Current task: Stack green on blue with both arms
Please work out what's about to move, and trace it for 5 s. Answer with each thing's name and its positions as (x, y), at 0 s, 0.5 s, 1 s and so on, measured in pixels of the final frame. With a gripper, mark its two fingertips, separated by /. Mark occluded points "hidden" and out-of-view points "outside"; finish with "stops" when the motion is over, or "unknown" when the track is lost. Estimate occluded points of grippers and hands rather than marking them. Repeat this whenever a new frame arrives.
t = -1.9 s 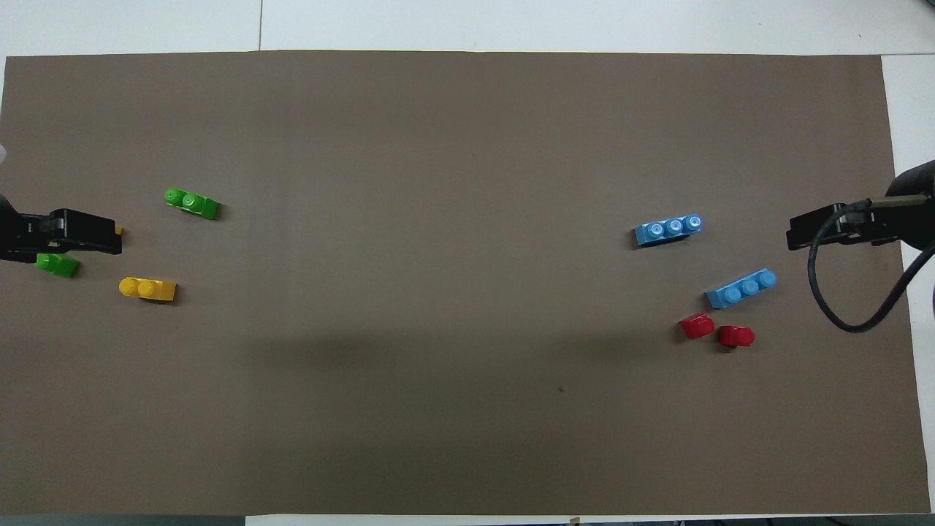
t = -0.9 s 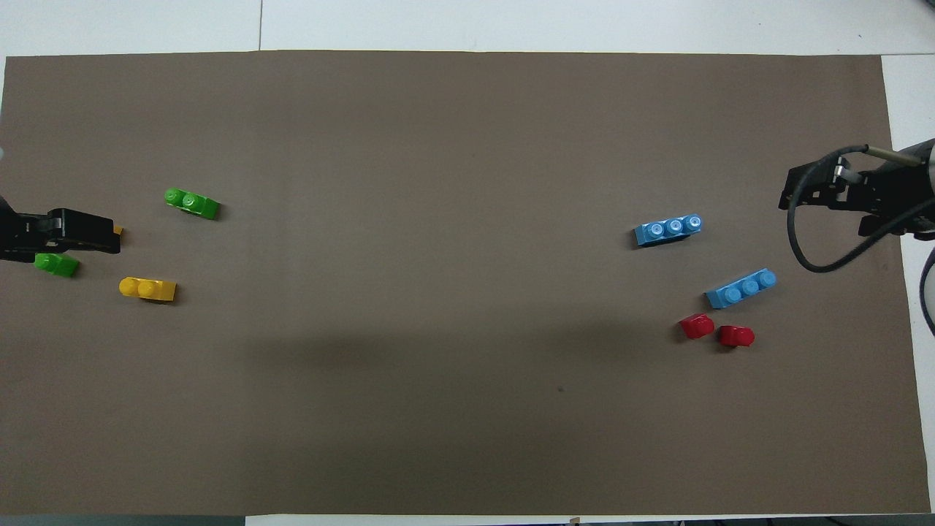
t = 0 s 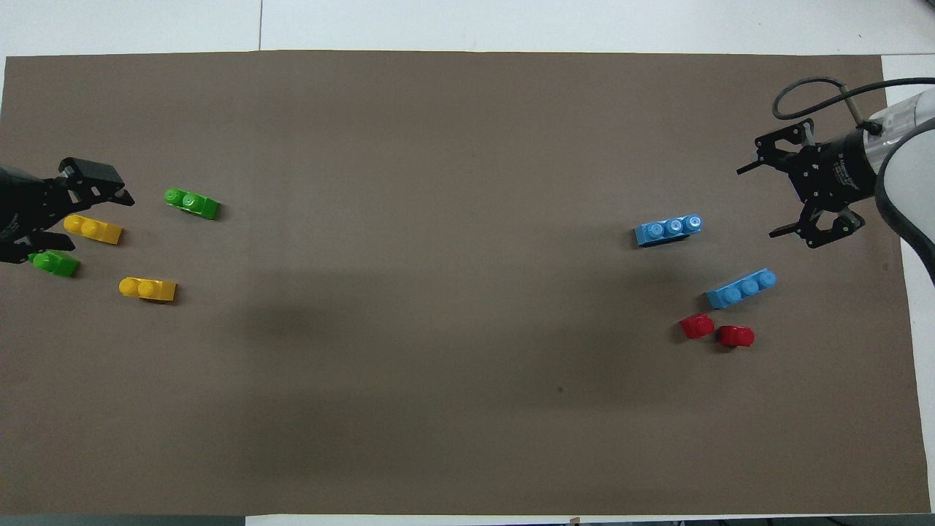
green toy brick: (193, 203) (193, 203) (193, 203) (193, 203) (193, 203) (188, 198) (180, 191) (175, 189) (212, 196) (274, 208) (380, 247)
blue toy brick: (668, 229) (668, 229) (668, 229) (668, 229) (668, 230) (624, 225) (547, 215) (472, 236) (435, 267) (436, 278) (441, 287)
robot's left gripper: (132, 184)/(85, 231) (154, 171)/(125, 224) (168, 165)/(151, 217) (169, 161)/(157, 212) (178, 172)/(168, 221) (180, 183)/(175, 213) (172, 183)/(168, 200) (158, 172)/(153, 192) (192, 181)/(186, 204) (279, 198)/(275, 221) (368, 233)/(364, 255)
robot's right gripper: (760, 226)/(732, 170) (725, 224)/(708, 171) (707, 238)/(695, 187) (694, 247)/(682, 198) (692, 252)/(677, 210) (687, 234)/(680, 216) (620, 204)/(615, 183) (467, 247)/(466, 225) (448, 282)/(449, 262) (452, 291)/(453, 272) (457, 295)/(457, 276)

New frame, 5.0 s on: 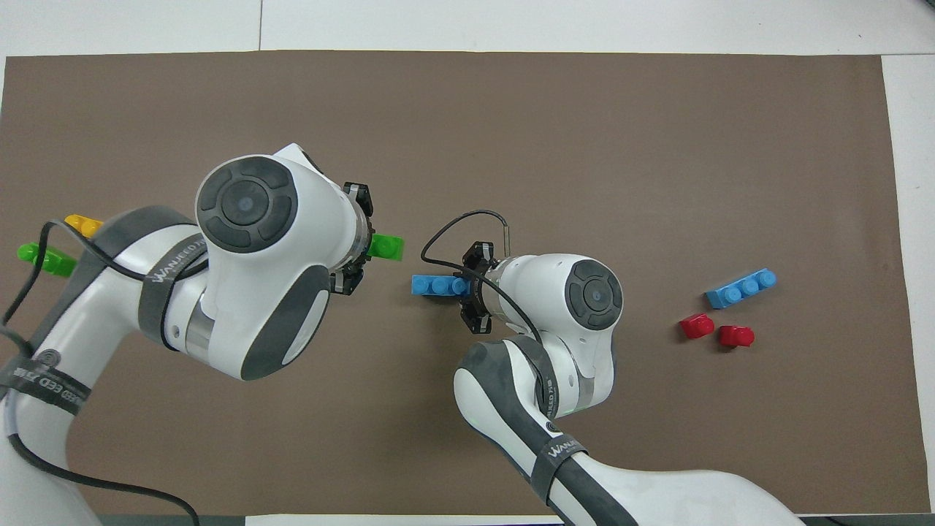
green toy brick: (377, 245) (408, 268) (422, 284) (427, 292) (430, 296) (433, 294) stops
robot's left gripper: (364, 230)/(360, 252) (398, 252)/(395, 273) (410, 269)/(406, 288) (415, 278)/(412, 297) (416, 282)/(414, 301) (420, 282)/(418, 301) (419, 280)/(417, 301) (386, 236)/(377, 291) (308, 195)/(297, 253) (233, 177)/(206, 231) (178, 165)/(127, 207)
robot's right gripper: (457, 295)/(457, 276) (459, 299)/(459, 280) (458, 302)/(457, 283) (459, 303)/(458, 284) (459, 302)/(458, 283) (460, 302)/(459, 283) (460, 301)/(459, 282) (464, 301)/(463, 277) (510, 273)/(507, 219) (648, 238)/(614, 189) (823, 242)/(754, 227)

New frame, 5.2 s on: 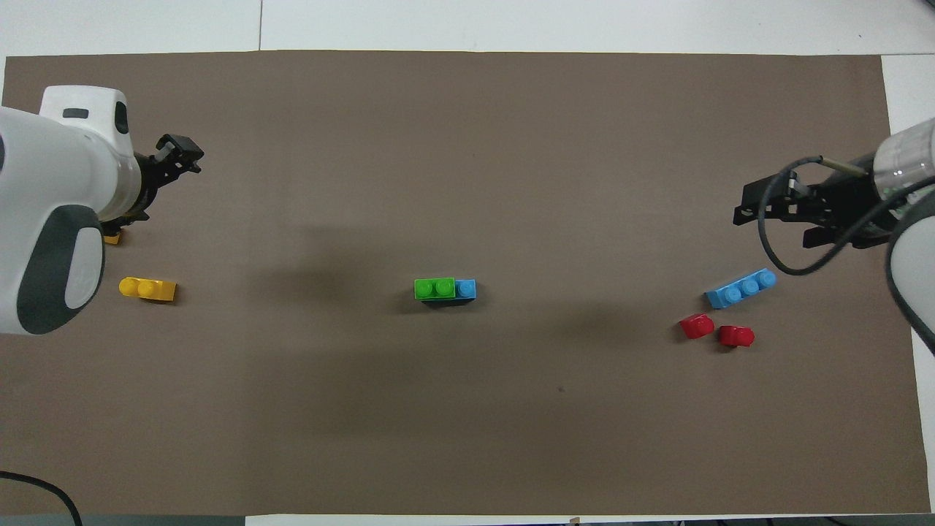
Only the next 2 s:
robot's left gripper: (152, 168)/(92, 203) (119, 209)/(39, 219) (109, 218)/(26, 224) stops
robot's right gripper: (860, 250)/(784, 244) (876, 242)/(797, 245) (875, 246)/(796, 248) (877, 239)/(797, 241) (888, 239)/(807, 241)

